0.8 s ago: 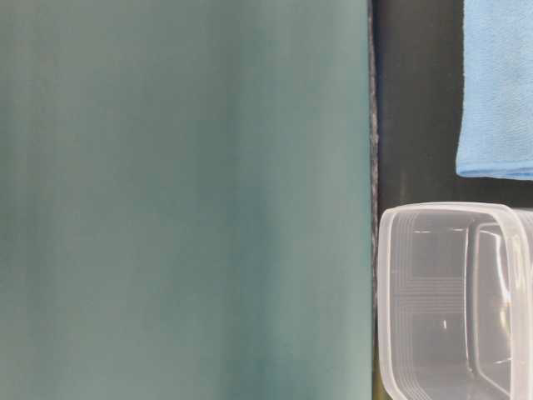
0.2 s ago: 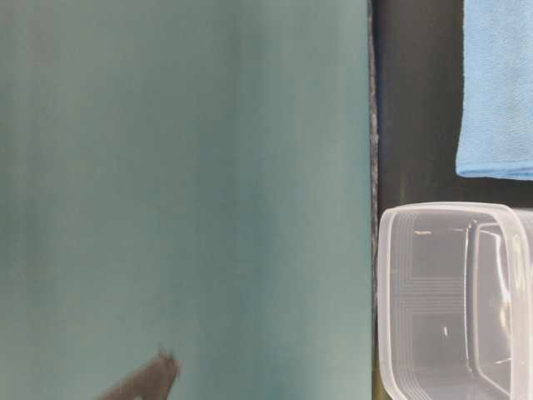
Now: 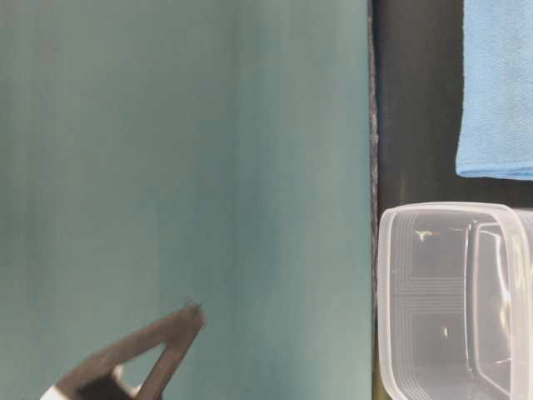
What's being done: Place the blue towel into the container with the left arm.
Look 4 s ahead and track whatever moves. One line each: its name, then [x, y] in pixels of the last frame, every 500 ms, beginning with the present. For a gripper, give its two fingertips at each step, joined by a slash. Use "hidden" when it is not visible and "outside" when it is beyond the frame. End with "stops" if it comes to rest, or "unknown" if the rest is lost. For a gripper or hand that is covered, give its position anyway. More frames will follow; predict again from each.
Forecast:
blue towel: [499, 88] [499, 88] [499, 88] [499, 88] [504, 86] [411, 88] [350, 201] [371, 296] [437, 303]
black robot gripper: [202, 314]/[191, 302] [254, 180]/[250, 168] [429, 58]/[425, 43] [529, 58]/[529, 40] [531, 53]/[531, 43] [400, 59]/[398, 53] [320, 193]/[318, 187] [339, 307]/[331, 297] [389, 326]/[365, 308]

